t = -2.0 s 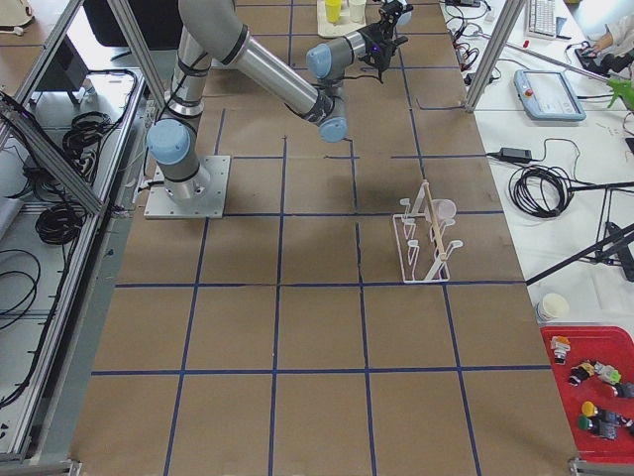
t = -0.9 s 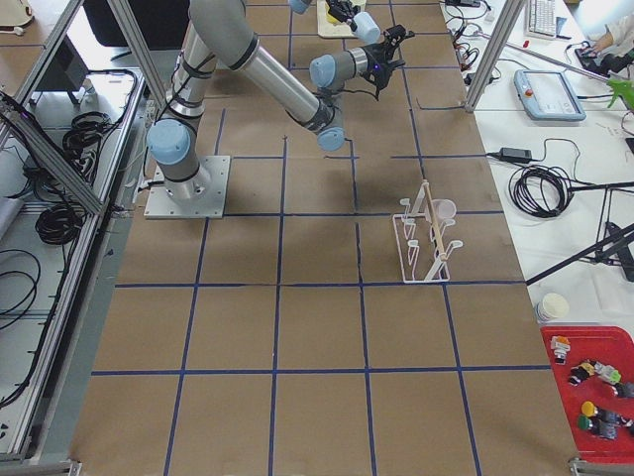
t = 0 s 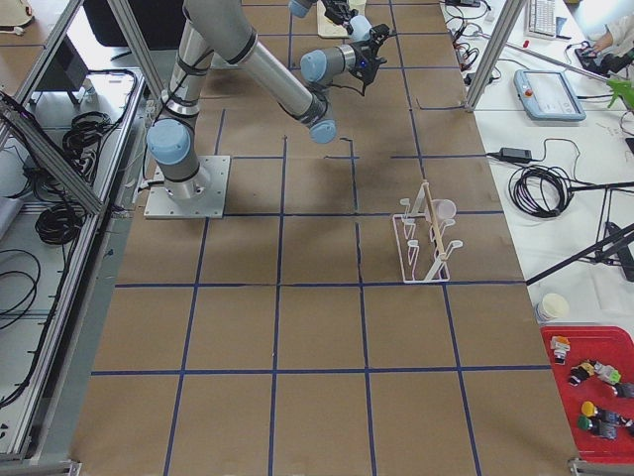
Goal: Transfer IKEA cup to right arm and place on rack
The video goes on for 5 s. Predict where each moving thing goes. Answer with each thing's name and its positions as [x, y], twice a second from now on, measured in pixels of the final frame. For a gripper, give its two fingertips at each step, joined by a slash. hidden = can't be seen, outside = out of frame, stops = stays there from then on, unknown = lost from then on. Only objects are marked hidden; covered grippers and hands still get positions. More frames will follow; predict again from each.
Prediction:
robot's right gripper: [395, 34]/[386, 58] [393, 29]/[383, 54] [388, 33]/[379, 57] [386, 28]/[377, 53] [384, 26]/[375, 51] [381, 24]/[372, 48] [379, 23]/[371, 48] [378, 22]/[370, 47] [377, 22]/[369, 47] [378, 25]/[372, 42] [378, 25]/[372, 41]

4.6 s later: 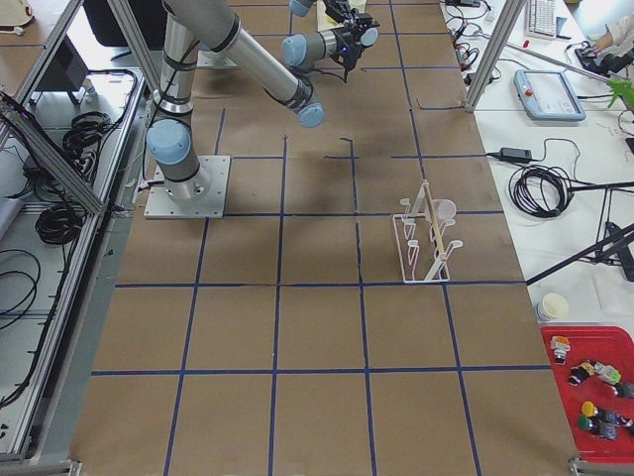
light blue cup: [367, 35] [367, 34] [370, 36] [381, 46] [392, 56] [404, 76] [415, 111] [427, 146] [438, 175] [449, 198] [460, 222]
robot's left gripper: [354, 32]/[353, 32] [359, 32]/[351, 31] [364, 26]/[345, 23] [374, 18]/[360, 13] [377, 10]/[372, 9] [370, 1]/[373, 7] outside/[366, 2] outside outside stops
robot's right gripper: [378, 25]/[372, 42] [378, 25]/[372, 41] [378, 25]/[373, 41] [385, 25]/[379, 42] [401, 38]/[397, 57] [413, 61]/[416, 80] [426, 93]/[432, 110] [438, 133]/[445, 151] [450, 171]/[459, 190] [465, 193]/[476, 212] [472, 212]/[483, 231]

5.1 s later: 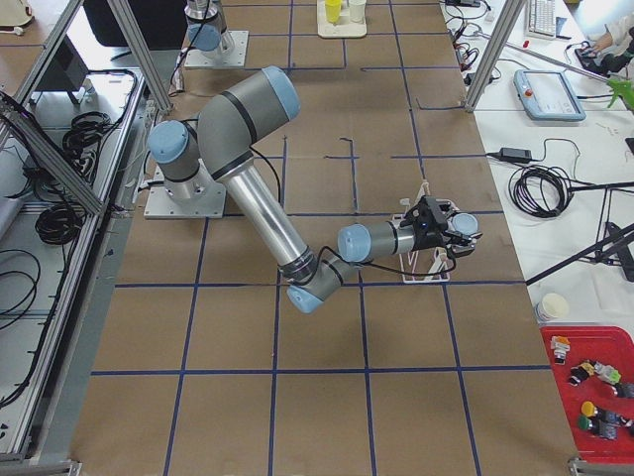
light blue cup: [462, 224] [462, 226] [462, 228] [463, 229] [464, 230] [459, 238] [454, 246] stops
robot's right gripper: [473, 213]/[484, 233] [476, 219]/[486, 239] [474, 216]/[485, 235] [472, 218]/[483, 237] [471, 219]/[482, 238] [466, 214]/[482, 244] [470, 209]/[486, 239] [476, 203]/[491, 235] [478, 203]/[489, 237] [465, 181]/[474, 214] [435, 137]/[443, 167]

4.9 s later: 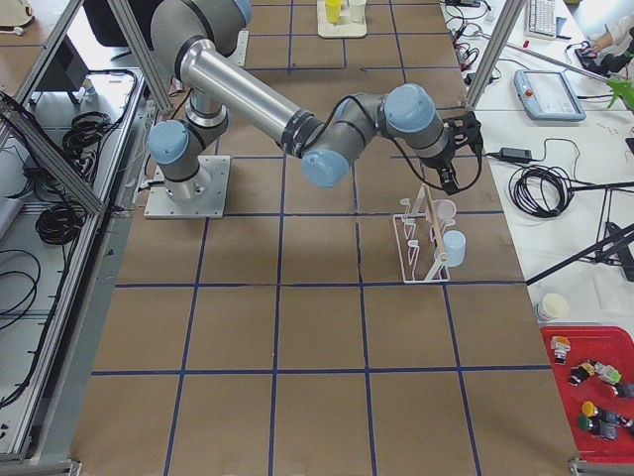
robot's right gripper: [441, 147]/[450, 178] [401, 99]/[409, 127] [366, 68]/[375, 92] [333, 58]/[344, 78] [325, 52]/[333, 71] [322, 55]/[328, 74] stops

